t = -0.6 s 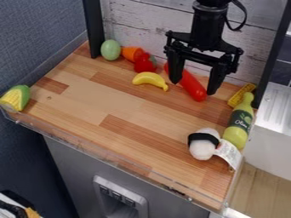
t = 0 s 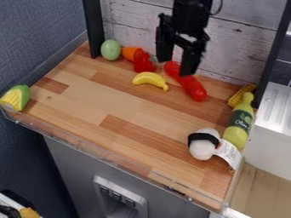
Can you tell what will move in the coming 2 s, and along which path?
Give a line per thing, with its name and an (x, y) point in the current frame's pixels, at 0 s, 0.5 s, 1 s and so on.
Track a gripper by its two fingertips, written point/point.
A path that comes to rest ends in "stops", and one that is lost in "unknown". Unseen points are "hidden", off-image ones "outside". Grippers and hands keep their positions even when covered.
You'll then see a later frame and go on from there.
yellow toy banana: (151, 80) (151, 80) (151, 80) (152, 80) (157, 79)
black robot gripper: (163, 61)/(186, 75) (162, 50)/(169, 63) (154, 53)/(159, 66) (139, 68)/(151, 82) (136, 80)/(147, 93)

